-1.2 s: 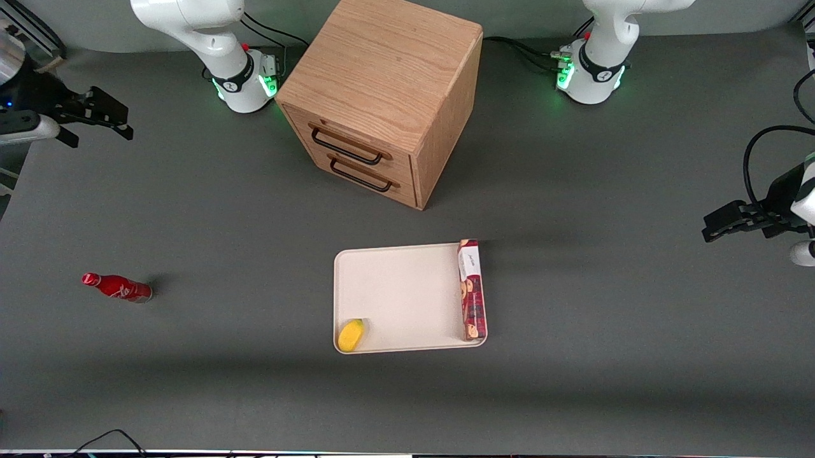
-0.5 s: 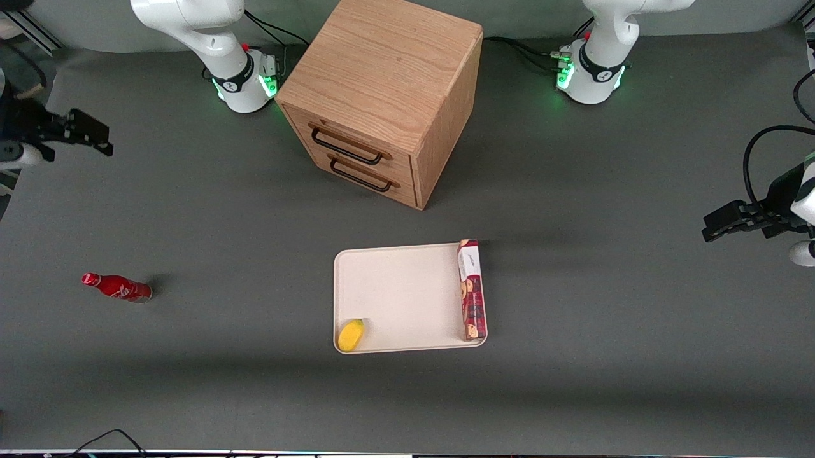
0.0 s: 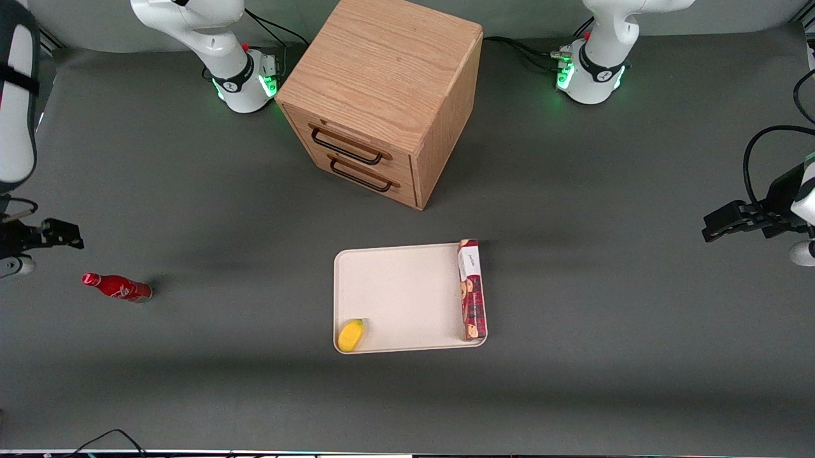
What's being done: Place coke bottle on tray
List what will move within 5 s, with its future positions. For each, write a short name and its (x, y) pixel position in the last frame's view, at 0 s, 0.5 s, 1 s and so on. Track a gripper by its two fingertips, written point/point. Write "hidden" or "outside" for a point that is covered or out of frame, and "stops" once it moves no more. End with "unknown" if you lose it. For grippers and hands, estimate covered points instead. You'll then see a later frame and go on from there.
red coke bottle: (121, 288) (121, 288) (121, 288) (119, 290) (93, 262) (177, 224) (283, 225) (339, 252) (352, 265) stops
gripper: (33, 258)/(80, 243) (60, 283)/(100, 269) (78, 282)/(104, 273) (87, 280)/(100, 276) (55, 255)/(70, 248) (105, 202)/(122, 197) (266, 201)/(282, 202) (328, 239)/(341, 243) (338, 249)/(350, 253) (321, 245)/(356, 255) (163, 154)/(218, 155)

